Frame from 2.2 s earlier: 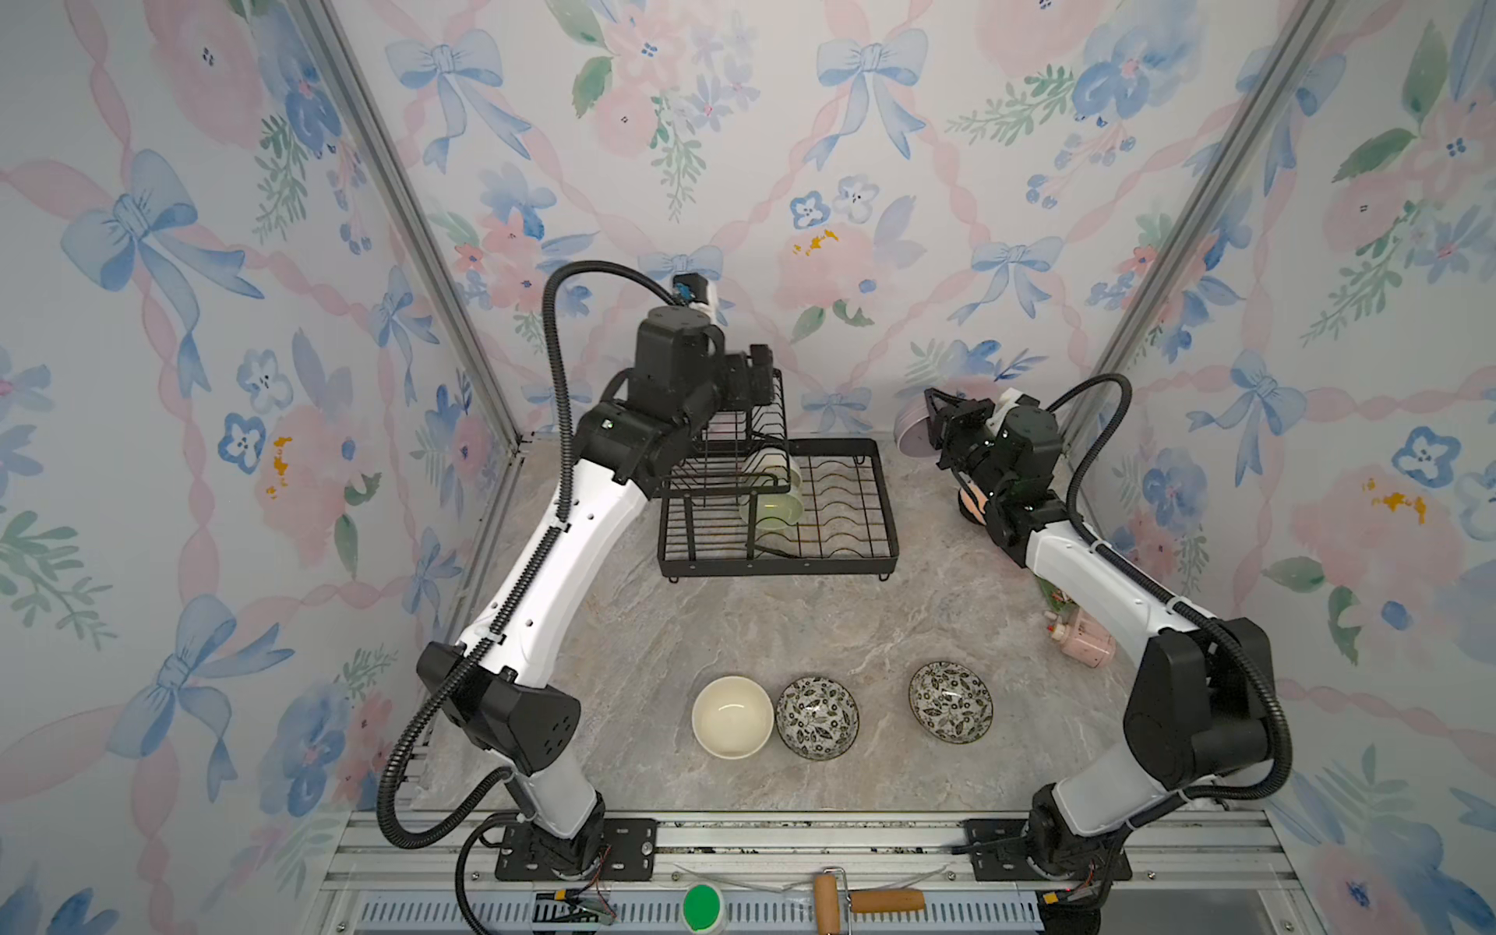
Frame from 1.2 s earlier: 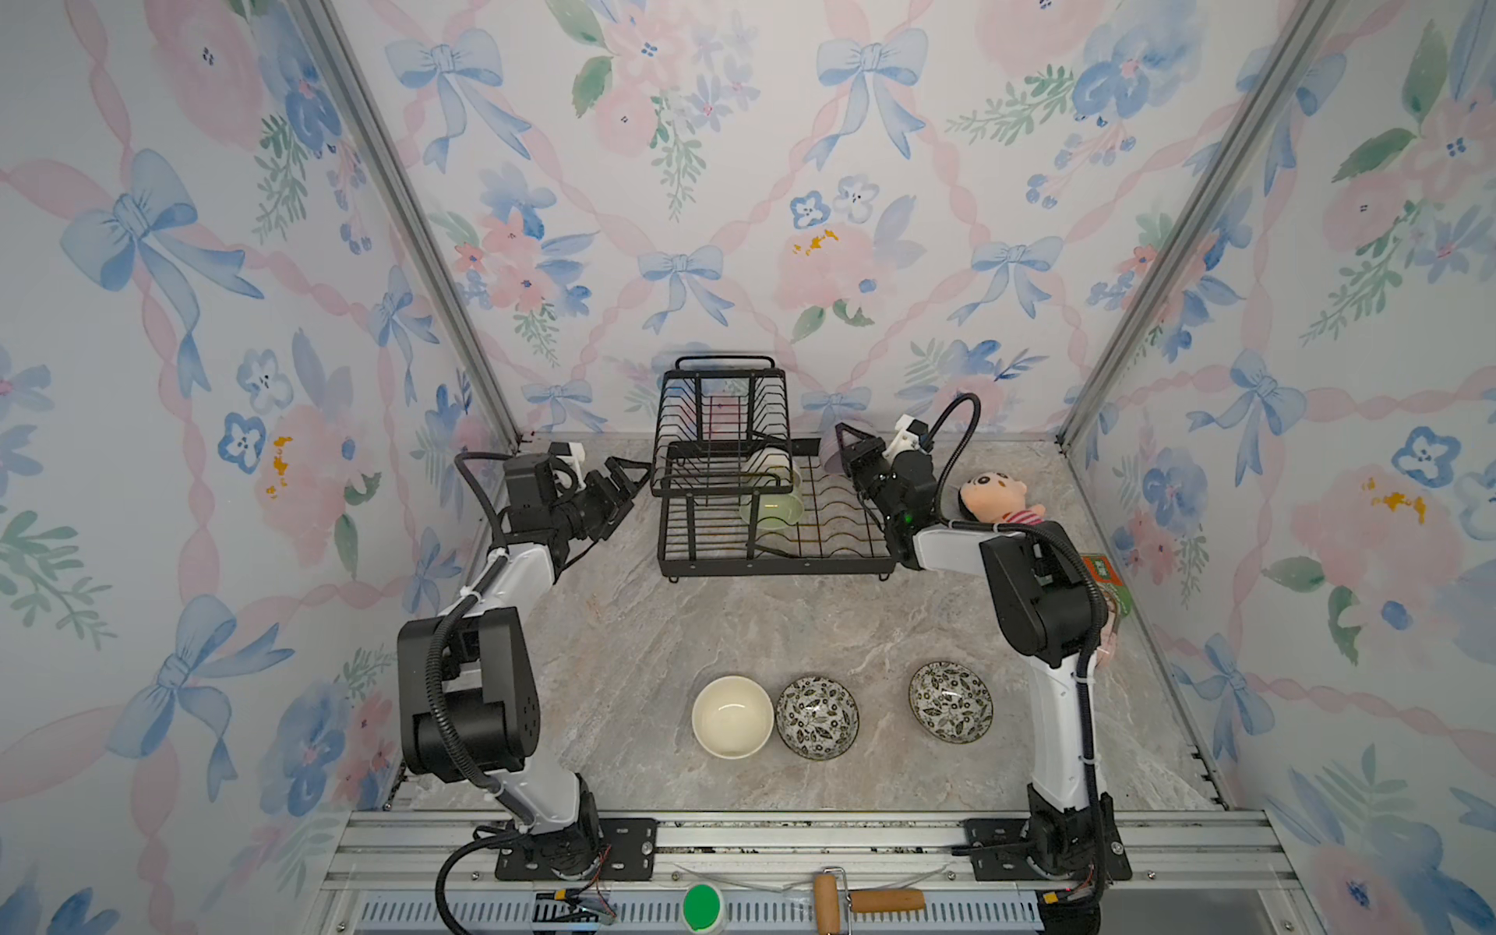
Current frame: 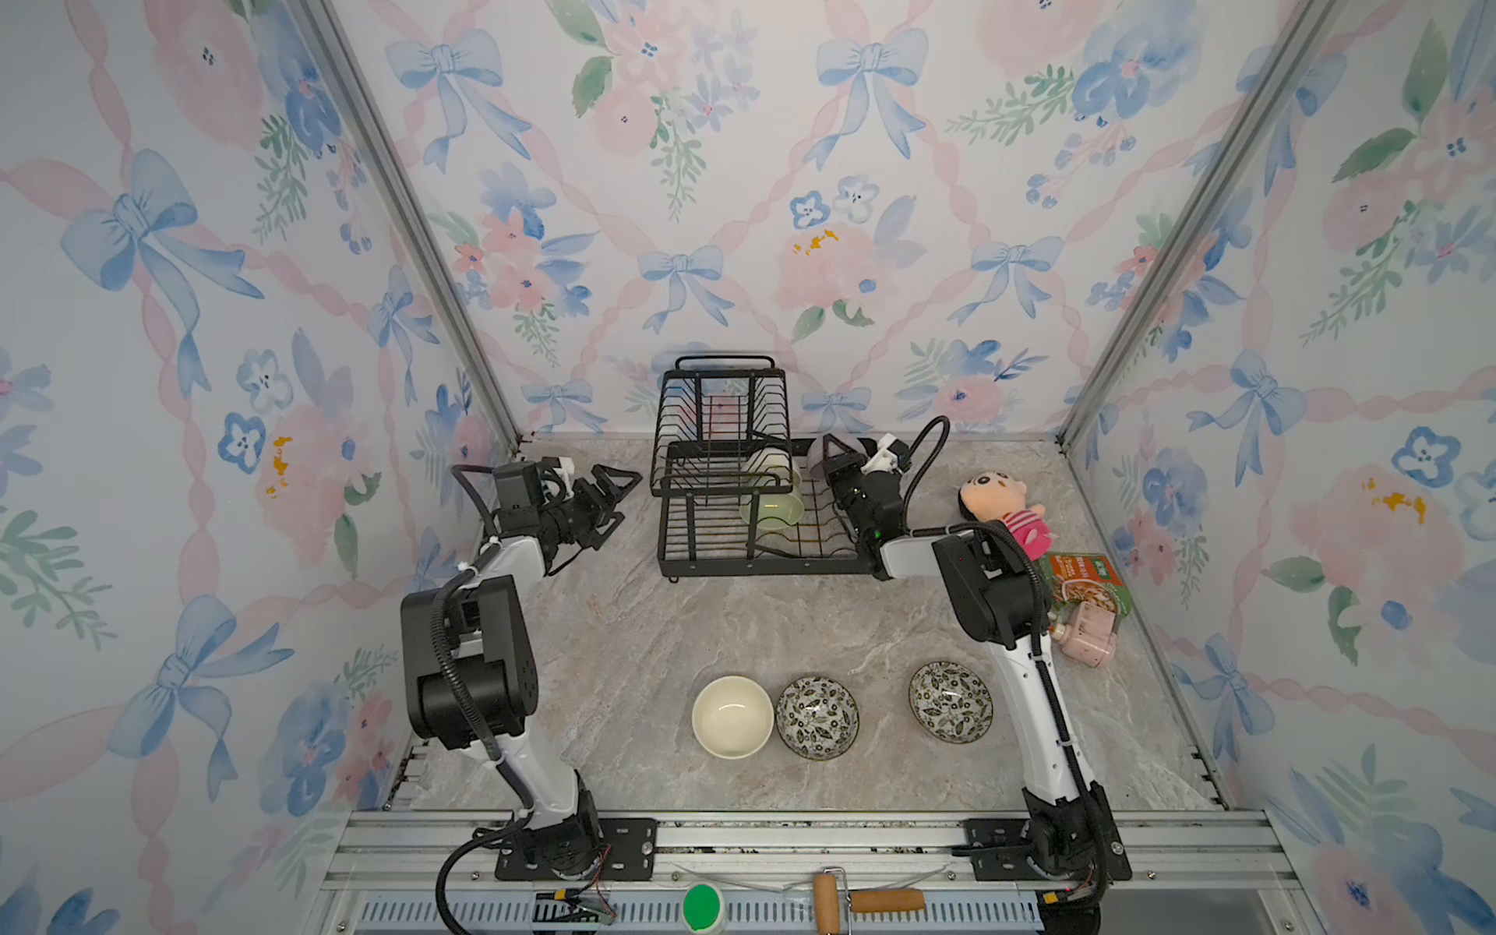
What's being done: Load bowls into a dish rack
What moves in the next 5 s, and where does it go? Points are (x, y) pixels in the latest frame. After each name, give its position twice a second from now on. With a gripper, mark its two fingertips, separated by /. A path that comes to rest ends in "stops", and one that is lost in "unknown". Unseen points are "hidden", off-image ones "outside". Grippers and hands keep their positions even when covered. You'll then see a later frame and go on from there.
robot's left gripper: (623, 515)/(640, 478) (624, 515)/(640, 478) (625, 514)/(640, 476) (622, 515)/(637, 477) (623, 515)/(638, 477) (621, 515)/(636, 477) (622, 518)/(636, 480) (619, 527)/(637, 490) (617, 562)/(640, 525) (652, 600)/(686, 568) (684, 673)/(731, 648)
robot's right gripper: (825, 435)/(826, 436) (823, 430)/(824, 432) (816, 430)/(817, 432) (813, 428)/(814, 429) (816, 435)/(817, 436) (821, 438)/(824, 446) (831, 433)/(835, 452) (844, 412)/(848, 449) (856, 422)/(868, 464) (880, 482)/(930, 508) (909, 553)/(965, 568)

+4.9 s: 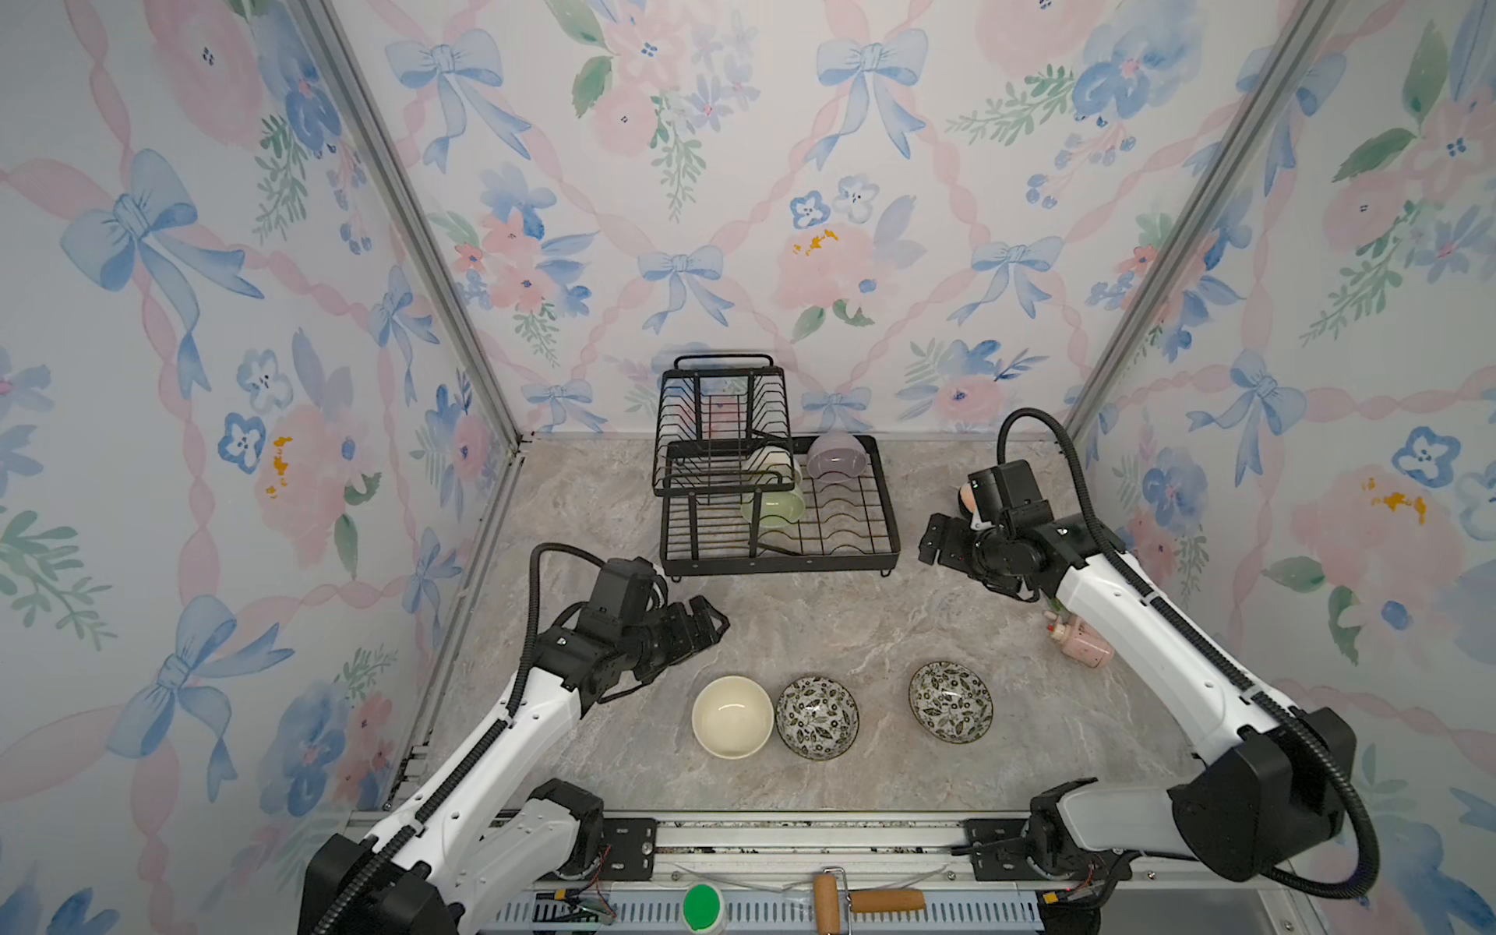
cream bowl: (732, 718) (732, 718) (729, 715) (736, 663) (778, 618) (842, 595) (887, 567) (899, 553) (894, 544) (886, 529) (882, 512)
robot's left gripper: (681, 651)/(727, 624) (674, 719)/(718, 704) (694, 710)/(709, 707) (699, 669)/(703, 669) (747, 629)/(751, 627) (809, 596)/(814, 596) (857, 560)/(861, 560) (865, 545)/(870, 545) (861, 537)/(865, 537) (854, 526)/(859, 525) (846, 521)/(853, 521)
robot's right gripper: (919, 544)/(975, 563) (872, 581)/(930, 585) (843, 587)/(901, 593) (844, 570)/(900, 589) (888, 533)/(925, 579) (929, 499)/(945, 558) (967, 489)/(960, 554) (942, 490)/(933, 556) (918, 478)/(910, 519) (899, 484)/(896, 498) (886, 477)/(885, 483)

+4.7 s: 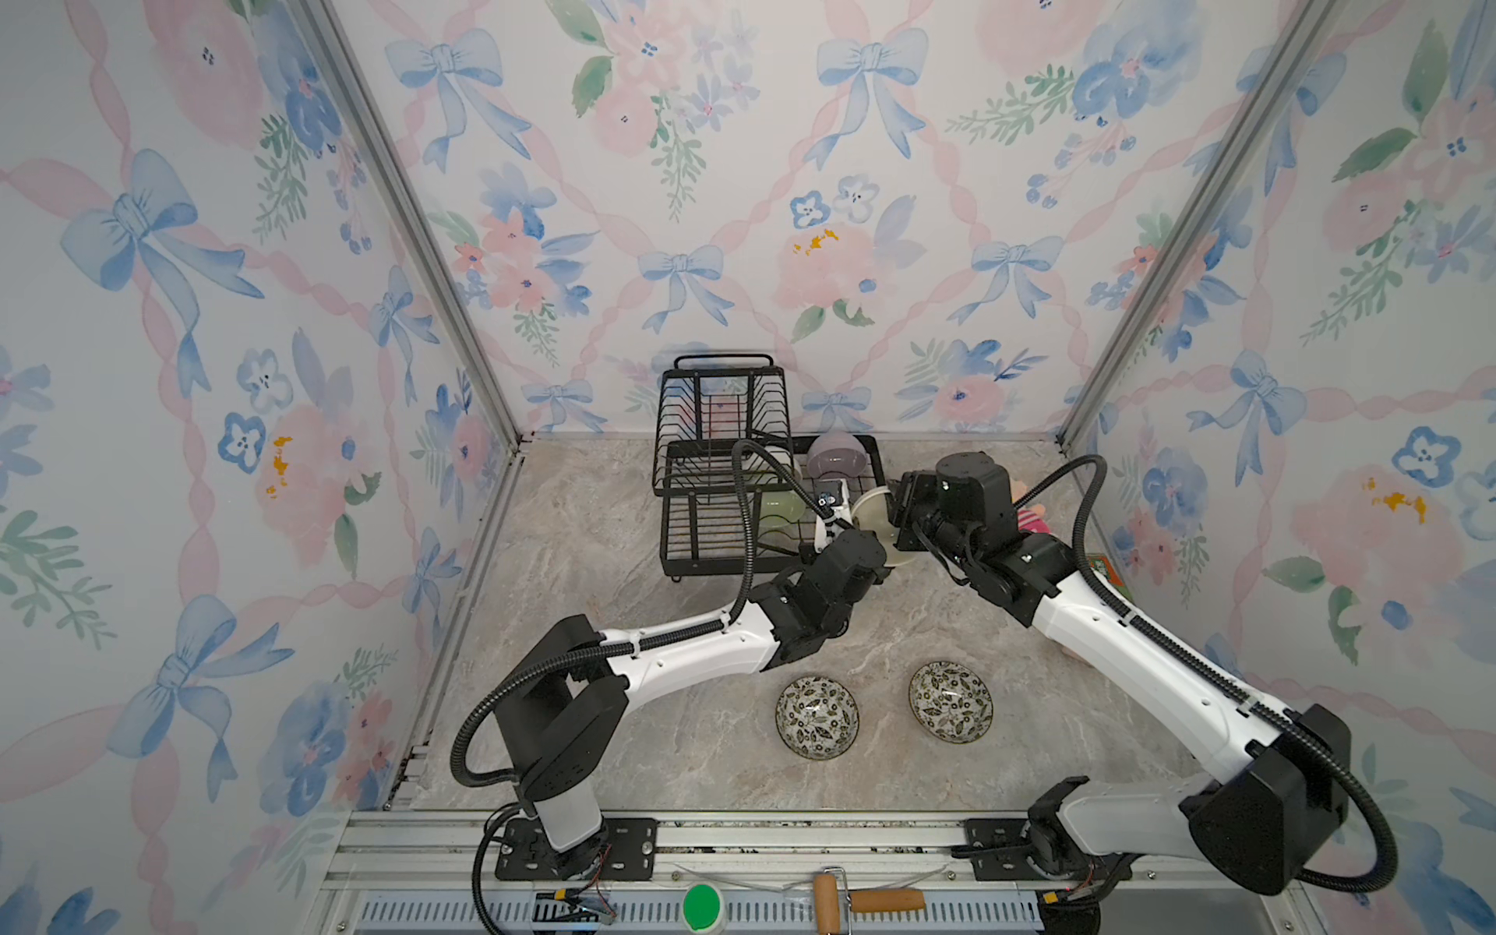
cream bowl: (884, 524) (882, 504) (892, 495) (895, 488) (878, 481) (857, 474) (836, 467) stops
robot's left gripper: (853, 523)/(858, 523) (832, 515)/(855, 514) (781, 531)/(844, 527) (744, 520)/(812, 525) (764, 515)/(830, 524) (744, 507)/(807, 514) (736, 509)/(796, 517) (730, 506)/(789, 513) stops
robot's right gripper: (892, 481)/(891, 486) (893, 466)/(891, 470) (912, 452)/(911, 456) (908, 452)/(907, 455) (889, 455)/(888, 458) (852, 430)/(852, 432) (834, 445)/(834, 447) (832, 452)/(832, 454) (823, 451)/(823, 454) (824, 454)/(824, 456) (831, 461)/(831, 466)

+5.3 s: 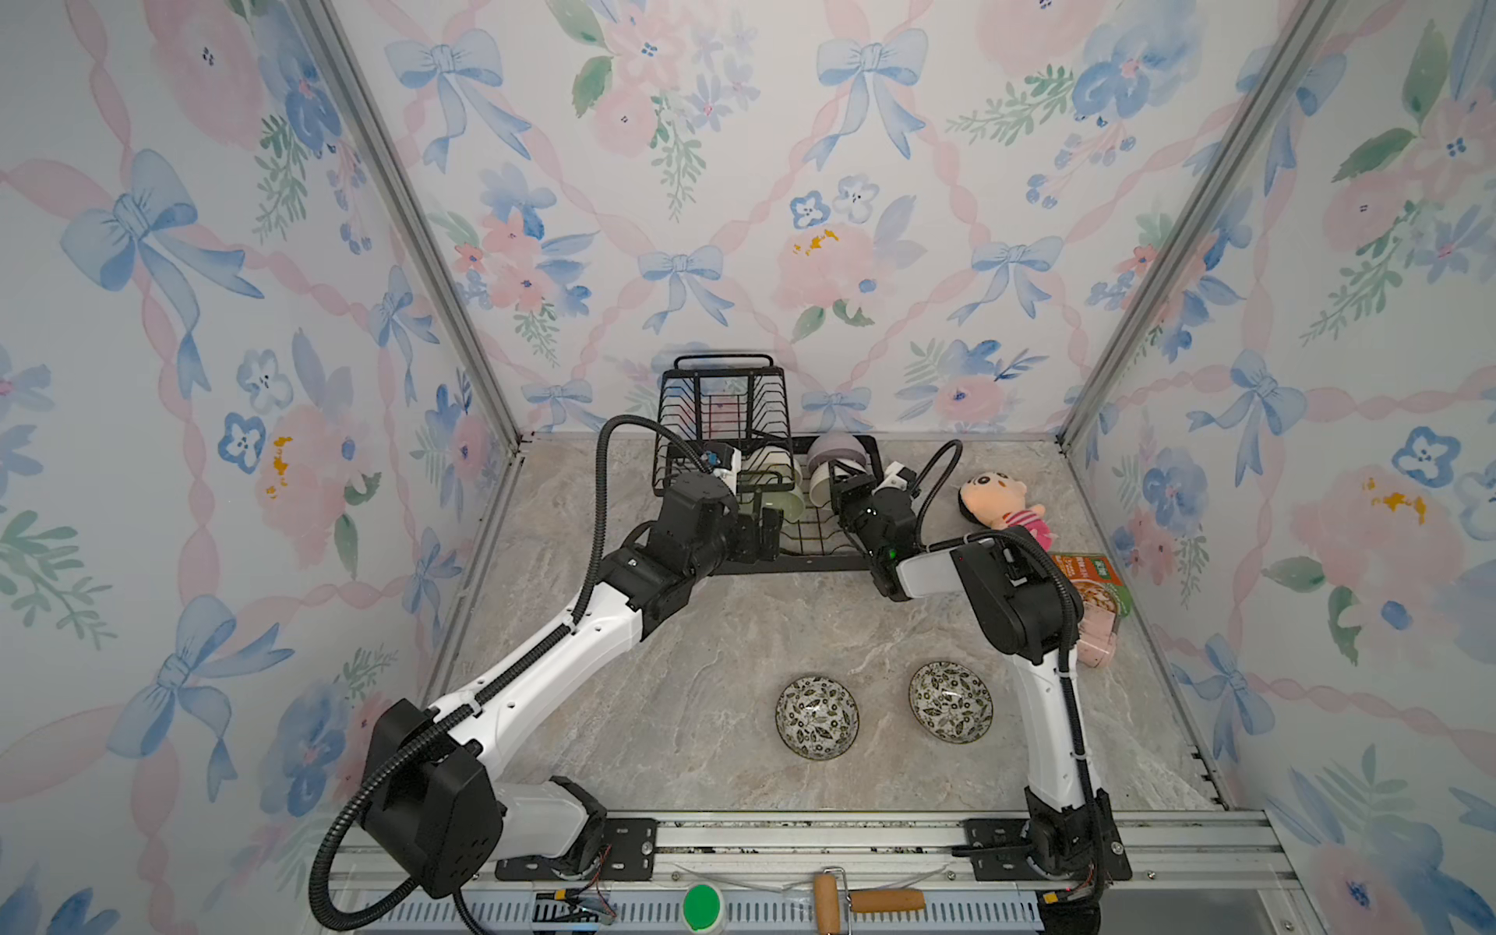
leaf-patterned bowl with pink exterior: (949, 701) (949, 701) (949, 701) (949, 701) (949, 701) (949, 701) (949, 701) (950, 700) (953, 680) (947, 629) (926, 588)
robot's left gripper: (722, 508)/(781, 515) (721, 510)/(781, 516) (719, 512)/(779, 518) (708, 526)/(768, 531) (695, 533)/(756, 545) (747, 540)/(807, 567) (791, 563)/(849, 594) (821, 590)/(880, 625) (794, 586)/(856, 615) (761, 583)/(826, 593) (780, 591)/(840, 584)
robot's right gripper: (831, 461)/(831, 469) (833, 459)/(833, 474) (839, 446)/(838, 471) (849, 460)/(850, 496) (842, 473)/(857, 513) (890, 505)/(944, 531) (968, 646)/(1027, 679) (964, 702)/(998, 731) (971, 700)/(976, 705) (980, 641)/(985, 643) (955, 590)/(960, 591)

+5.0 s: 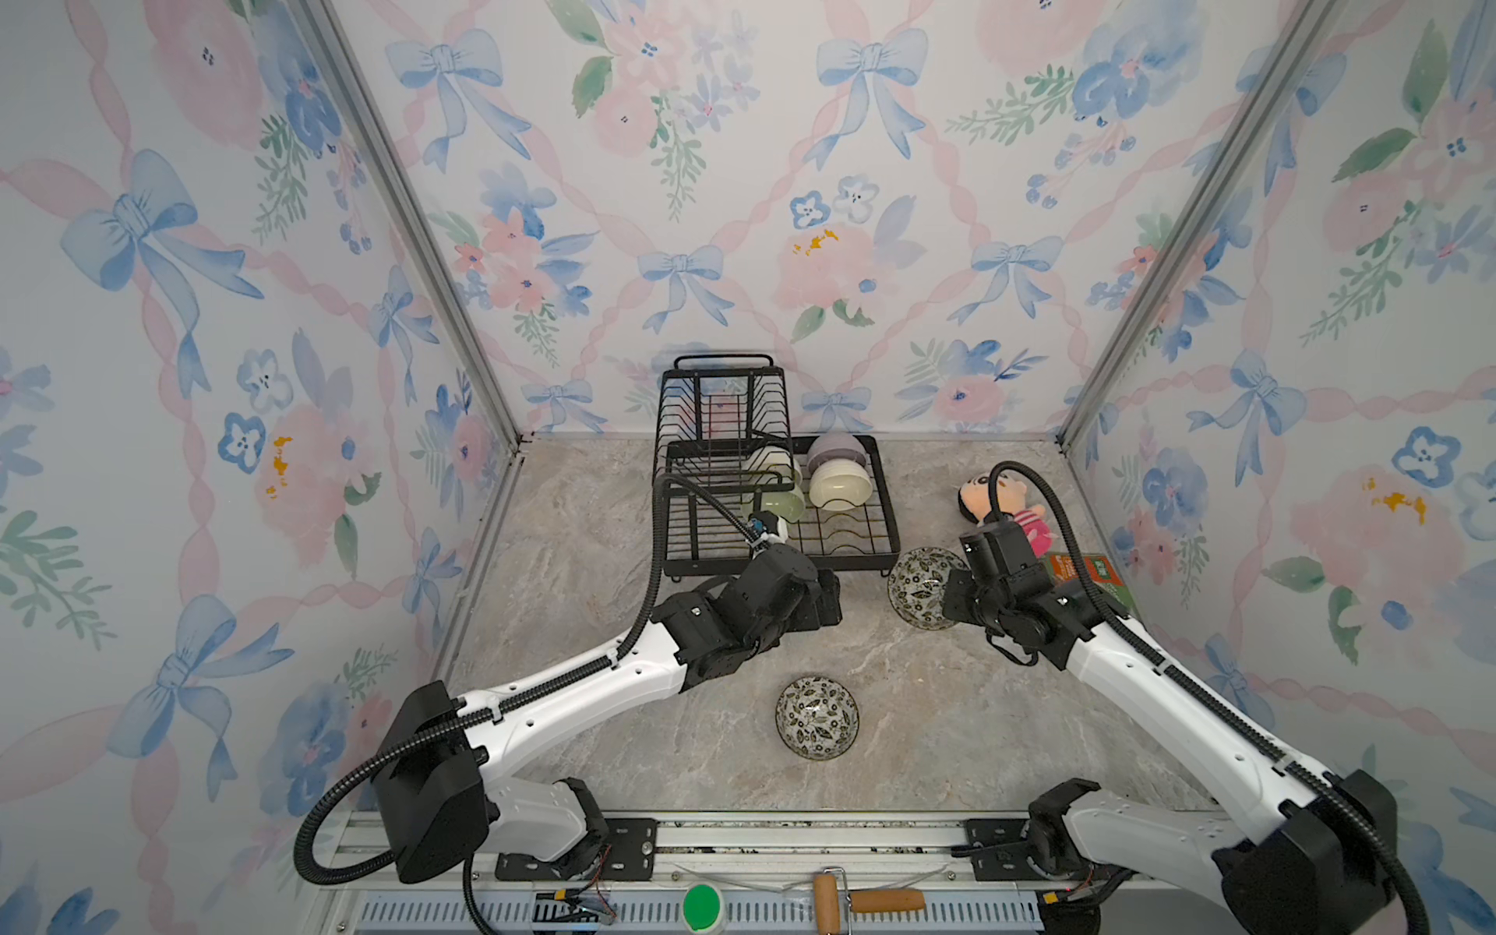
leaf-patterned bowl with pink exterior: (928, 589) (895, 575) (871, 580) (851, 585) (837, 587) (804, 573) (841, 569) (858, 568) (857, 561) (864, 550) (882, 514)
robot's left gripper: (777, 591)/(837, 584) (807, 601)/(859, 592) (820, 603)/(852, 595) (824, 593)/(829, 591) (805, 594)/(809, 593) (769, 578)/(773, 577) (803, 563)/(808, 563) (829, 563)/(834, 563) (825, 559)/(829, 559) (805, 561)/(830, 561) (756, 548)/(821, 546)
robot's right gripper: (959, 591)/(964, 591) (921, 576)/(926, 577) (899, 576)/(904, 576) (881, 583)/(886, 584) (855, 569)/(886, 576) (874, 520)/(915, 563) (900, 519)/(899, 584) (882, 505)/(873, 558) (873, 519)/(871, 536) (868, 521)/(867, 525) (898, 481)/(898, 484)

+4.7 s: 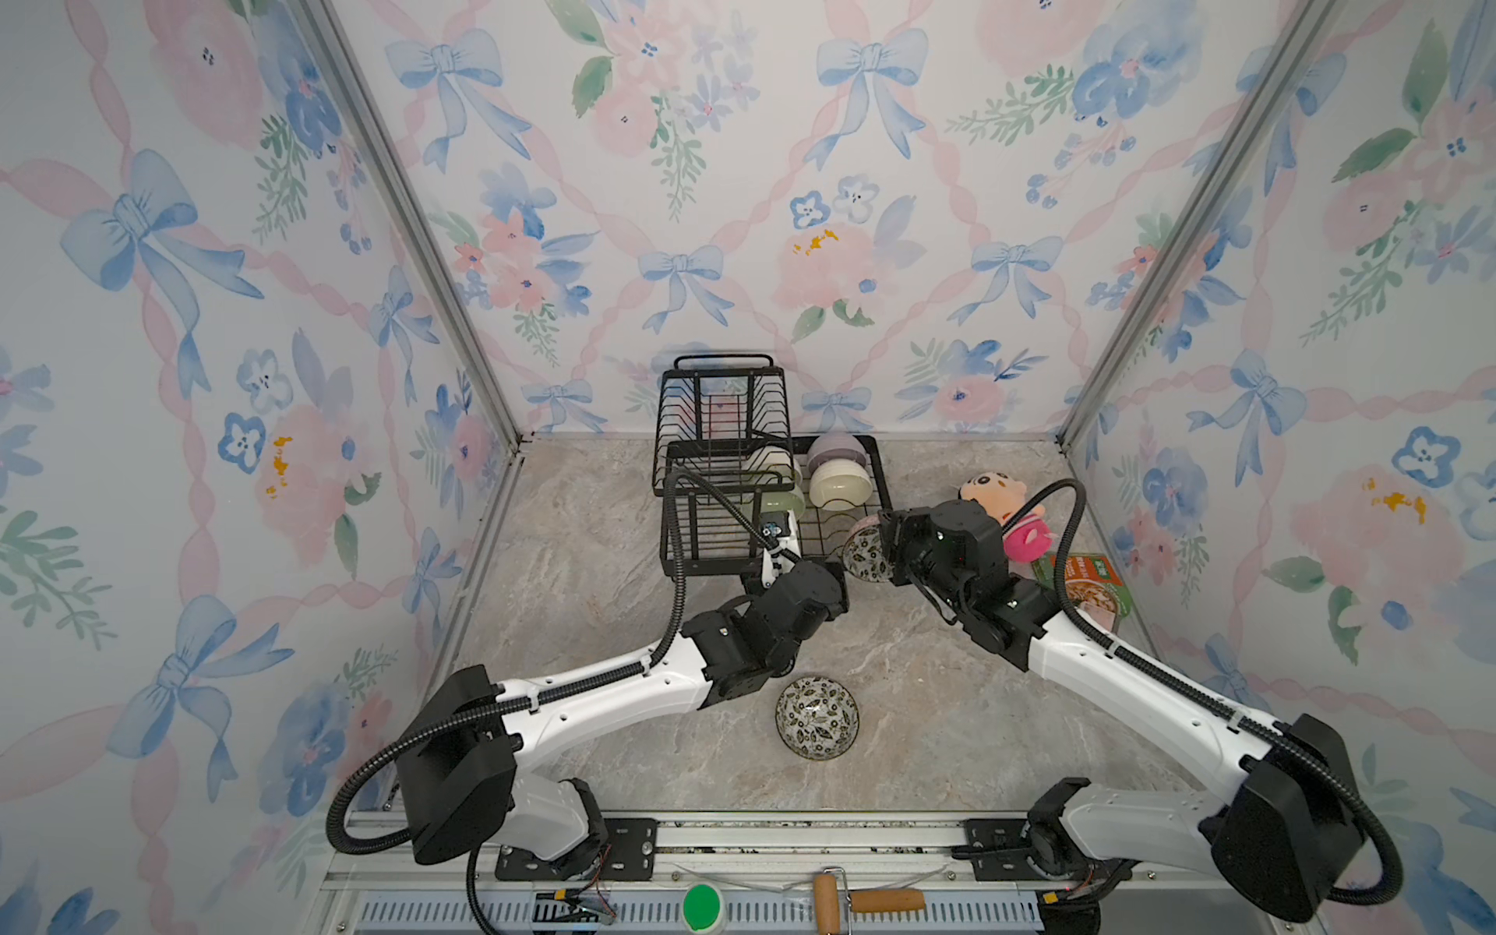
leaf-patterned bowl with pink exterior: (870, 545) (891, 493) (870, 498) (857, 496) (845, 495) (833, 493) stops
robot's left gripper: (779, 560)/(836, 557) (756, 542)/(822, 550) (770, 539)/(833, 558) (764, 539)/(824, 558) (754, 536)/(815, 553) stops
robot's right gripper: (882, 511)/(881, 515) (893, 472)/(893, 475) (863, 483)/(863, 485) (839, 477)/(840, 478) (829, 479)/(829, 481) (822, 482)/(823, 484) (807, 490)/(808, 491) (814, 490)/(815, 491) (825, 485)/(825, 487) stops

